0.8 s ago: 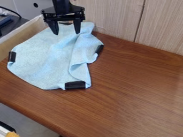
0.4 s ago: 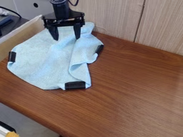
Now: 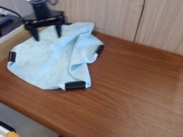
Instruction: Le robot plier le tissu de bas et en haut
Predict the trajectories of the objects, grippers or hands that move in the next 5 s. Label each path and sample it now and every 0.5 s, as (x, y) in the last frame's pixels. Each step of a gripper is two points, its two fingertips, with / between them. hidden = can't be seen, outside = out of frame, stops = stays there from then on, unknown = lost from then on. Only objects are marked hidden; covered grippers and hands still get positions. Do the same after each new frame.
light blue cloth with black taped corners: (57, 56) (57, 56) (57, 57) (57, 57) (58, 56) (63, 55) (70, 52) (73, 52) (75, 53) stops
black robot gripper: (38, 41)/(60, 38) (12, 52)/(34, 47) (0, 71)/(18, 65) (6, 69)/(18, 66) (13, 64)/(20, 62) (21, 51)/(26, 49) (37, 31)/(41, 29) (67, 40)/(71, 39) (86, 51)/(91, 50) (80, 53)/(96, 53) (73, 47)/(93, 46)

